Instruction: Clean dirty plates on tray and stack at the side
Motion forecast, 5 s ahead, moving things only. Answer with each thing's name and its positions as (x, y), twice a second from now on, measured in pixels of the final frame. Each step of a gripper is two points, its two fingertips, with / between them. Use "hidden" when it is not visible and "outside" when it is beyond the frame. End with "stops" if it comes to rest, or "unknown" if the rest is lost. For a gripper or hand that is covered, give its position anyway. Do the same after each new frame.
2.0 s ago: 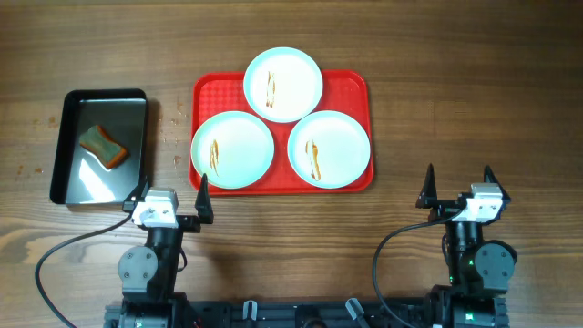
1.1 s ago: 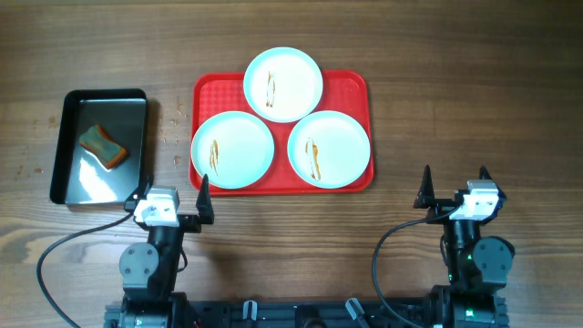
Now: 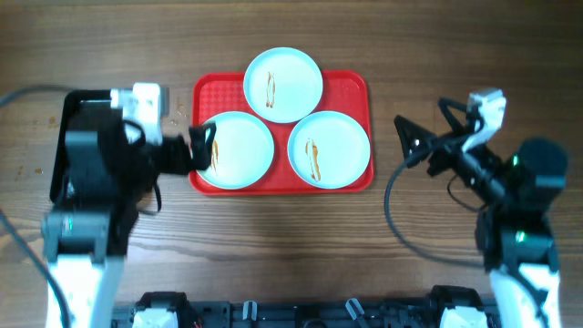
robot's left gripper: (161, 122)/(211, 126) (184, 109)/(225, 104) (109, 122)/(144, 89) (115, 126)/(148, 93) (118, 132)/(147, 103) (120, 139)/(148, 110) (118, 149)/(140, 121) (91, 150)/(111, 128) (97, 148)/(103, 142) (99, 148)/(104, 142) (102, 147)/(102, 147)
robot's right gripper: (398, 116)/(438, 100) (369, 70)/(396, 67) (264, 127)/(291, 126) (264, 137)/(276, 135) (270, 140)/(270, 140) (268, 146)/(268, 146) (278, 147)/(278, 147) stops

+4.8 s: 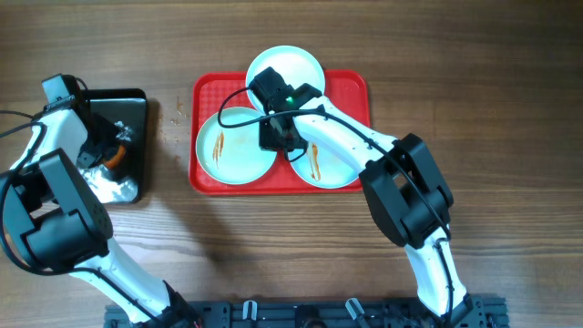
orange and green sponge: (108, 150) (103, 140) (125, 138) (184, 149) (213, 151) (218, 146) (225, 140) (229, 133) (233, 155) (220, 143) (229, 177)
pale green plate: (236, 146) (235, 145) (234, 145) (232, 146) (231, 144) (230, 138) (228, 134) (228, 133) (230, 137) (228, 136) (234, 154)
robot's left gripper: (105, 148)/(105, 148) (94, 124)/(94, 124) (100, 122)/(100, 122) (208, 143)/(208, 143) (229, 133)/(229, 133) (240, 154)/(240, 154) (198, 146)/(198, 146) (242, 129)/(243, 129) (233, 151)/(234, 151) (212, 140)/(212, 139) (231, 175)/(231, 175)

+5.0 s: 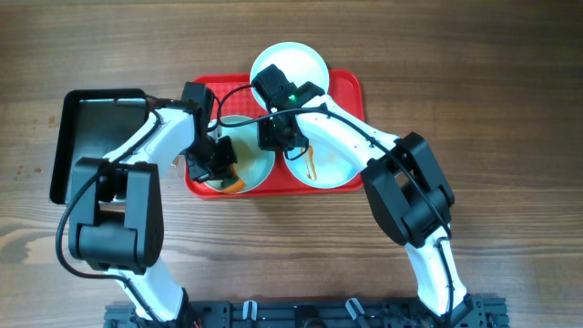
orange and green sponge: (229, 177) (224, 154) (213, 159) (220, 150) (192, 118) (181, 116) stops
pale green plate: (234, 154) (230, 148) (228, 155) (227, 143) (226, 147) (243, 130) (259, 120) (262, 94) (256, 63) (266, 72) (370, 82)
robot's left gripper: (231, 175)/(231, 175) (237, 142)/(237, 142) (208, 157)/(208, 157) (219, 144)/(219, 144) (188, 107)/(188, 107) (170, 106)/(170, 106) stops
robot's right gripper: (270, 145)/(273, 145) (268, 145)/(268, 145) (266, 149)/(266, 149) (266, 149)/(266, 149) (264, 147)/(266, 148) (272, 138)/(273, 138) (303, 111)/(304, 111) (297, 96)/(297, 96) (305, 68)/(305, 68) (289, 86)/(289, 86) (429, 80)/(429, 81)

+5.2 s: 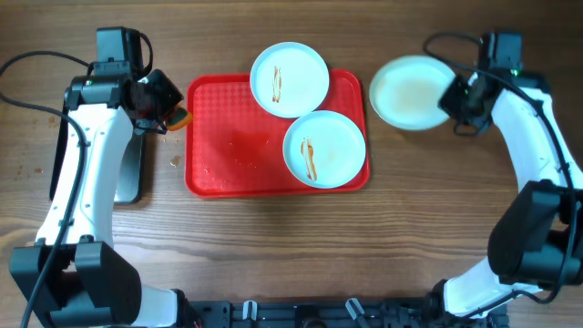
pale green plate: (413, 92) (410, 116) (410, 123) stops
pale blue plate: (324, 149) (324, 149) (324, 149) (324, 149) (304, 163) (259, 162) (242, 160) (239, 160) (234, 159) stops
pale blue plate: (290, 79) (290, 79) (290, 79) (290, 79) (292, 87) (295, 94) (295, 94) (294, 94) (288, 93) stops
red plastic tray: (276, 134) (276, 134) (276, 134) (276, 134) (276, 143) (276, 146) (274, 146) (270, 146) (267, 145) stops
robot's right gripper: (452, 108)/(452, 108) (445, 141)/(449, 144) (386, 118)/(401, 128) (354, 157)/(368, 161) (350, 168)/(351, 168) (296, 169)/(296, 170) (334, 162)/(355, 167) (357, 168)/(369, 168) (355, 146)/(357, 146) (282, 136)/(298, 136) (264, 151)/(272, 150)

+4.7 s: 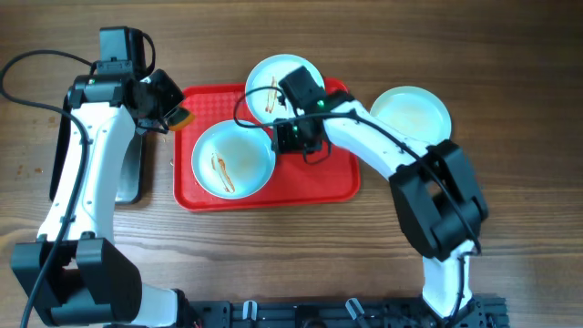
orange and green sponge: (179, 117) (179, 117) (179, 117) (180, 118) (184, 122) (188, 125) (199, 142) (213, 157) stops
pale blue plate: (233, 159) (231, 156) (229, 153) (227, 151) (225, 152) (224, 154) (225, 153) (226, 151) stops
robot's left gripper: (171, 104)/(172, 104) (172, 104)/(172, 104) (172, 105)/(172, 105) (172, 105)/(172, 105) (172, 106)/(172, 105) (180, 111)/(180, 111) (200, 131)/(200, 131) (212, 157)/(213, 157) (220, 144)/(220, 144) (236, 164)/(237, 164) (204, 168)/(204, 168)
robot's right gripper: (273, 148)/(287, 148) (269, 147)/(277, 147) (265, 159)/(271, 160) (270, 160)/(270, 160) (254, 147)/(270, 146) (261, 150)/(263, 150) stops

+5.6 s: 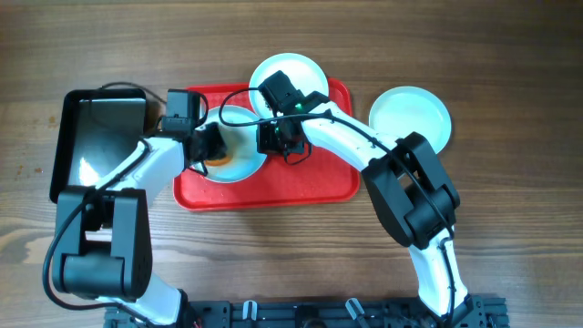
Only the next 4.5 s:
orange and green sponge: (216, 153) (219, 152) (226, 154) (234, 163) (226, 171) (224, 170) (231, 166) (222, 159) (226, 159) (217, 168)
pale blue plate: (227, 144) (226, 148) (226, 150) (226, 150) (227, 151) (224, 158) stops
robot's left gripper: (217, 143)/(217, 143) (248, 155)/(248, 155) (203, 161)/(203, 161) (227, 149)/(227, 149) (236, 168)/(236, 168) (208, 162)/(208, 162) (234, 166)/(234, 166) (215, 147)/(216, 147) (230, 166)/(230, 166) (203, 157)/(203, 157)

